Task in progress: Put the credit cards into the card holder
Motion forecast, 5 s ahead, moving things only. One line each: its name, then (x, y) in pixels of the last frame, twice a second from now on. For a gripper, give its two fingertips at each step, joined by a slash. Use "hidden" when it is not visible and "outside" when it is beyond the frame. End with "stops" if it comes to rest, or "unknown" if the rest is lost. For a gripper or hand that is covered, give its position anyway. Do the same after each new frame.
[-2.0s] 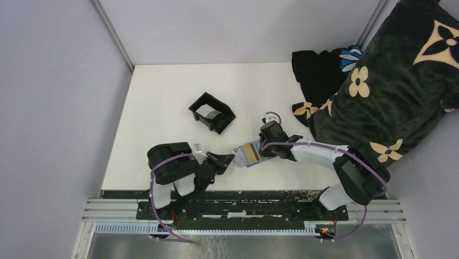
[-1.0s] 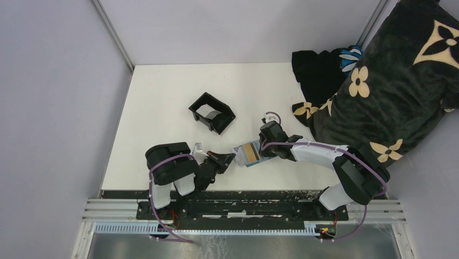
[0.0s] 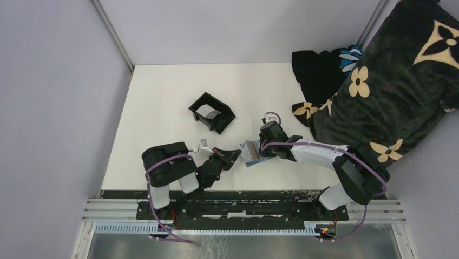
robot's left gripper: (241, 150)/(241, 150) (246, 149)/(246, 149) (248, 151)/(248, 151) (250, 149)/(250, 149) (253, 148)/(253, 148) (257, 147)/(257, 147) (258, 148)/(258, 148) (255, 149)/(255, 149) stops
robot's right gripper: (259, 152)/(262, 152) (261, 152)/(263, 152) (266, 148)/(269, 148) (269, 147)/(272, 147) (270, 146)/(273, 145) (271, 145)/(274, 145) (274, 141)/(278, 141) (273, 144)/(274, 144) stops

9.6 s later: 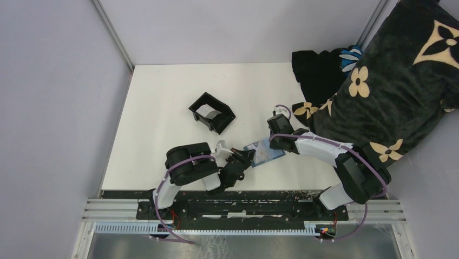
blue card holder: (265, 152) (265, 152) (265, 152) (265, 152) (266, 152) (267, 152) (267, 152) (266, 153) (262, 153) (257, 153) (255, 154)
robot's left gripper: (255, 150)/(255, 150) (256, 150)/(256, 150) (257, 148)/(257, 148) (260, 148)/(260, 148) (262, 148)/(262, 148) (262, 148)/(262, 148) (262, 148)/(262, 148) (264, 148)/(264, 148) (264, 148)/(264, 148) (257, 149)/(258, 149) (247, 142)/(250, 142)
robot's right gripper: (274, 144)/(274, 144) (274, 144)/(274, 144) (274, 144)/(274, 144) (274, 145)/(276, 145) (278, 145)/(281, 145) (284, 143)/(287, 143) (285, 144)/(286, 144) (283, 145)/(283, 145) (279, 147)/(279, 147) (274, 151)/(275, 151) (273, 153)/(274, 153)

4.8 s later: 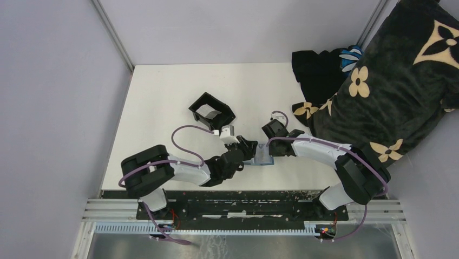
blue card holder: (255, 154) (255, 154) (255, 154) (255, 154) (259, 152) (262, 152) (263, 152) (263, 153) stops
robot's left gripper: (253, 142)/(256, 142) (229, 151)/(233, 150) (227, 155)/(227, 155) (237, 153)/(237, 153) (247, 148)/(247, 148) (254, 149)/(254, 149) (260, 152)/(260, 152) (263, 154)/(264, 154) (267, 159)/(267, 159) stops

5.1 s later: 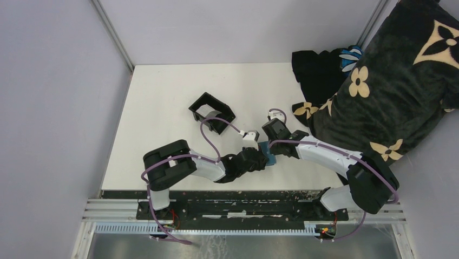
blue card holder: (266, 154) (266, 154) (265, 154) (263, 153) (262, 152) (261, 151) (261, 150) (261, 148) stops
robot's left gripper: (267, 159)/(268, 159) (267, 159)/(267, 159) (267, 158)/(267, 158) (263, 158)/(265, 158) (254, 153)/(257, 153) (248, 153)/(251, 153) (252, 149)/(255, 149) (253, 148)/(256, 148) stops
robot's right gripper: (275, 149)/(275, 149) (271, 148)/(271, 148) (267, 150)/(267, 150) (264, 150)/(264, 150) (263, 150)/(263, 150) (263, 150)/(263, 150) (263, 149)/(263, 149) (262, 145)/(262, 145) stops

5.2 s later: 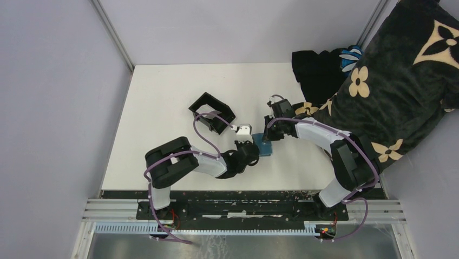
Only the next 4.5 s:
robot's left gripper: (255, 147)/(257, 147) (256, 149)/(258, 149) (258, 153)/(260, 153) stops
robot's right gripper: (262, 139)/(264, 140) (264, 137)/(265, 137) (268, 144)/(271, 143) (266, 147)/(271, 146) (266, 147)/(271, 145) (268, 145)/(271, 144) (270, 146)/(272, 145) (270, 146)/(274, 144) stops

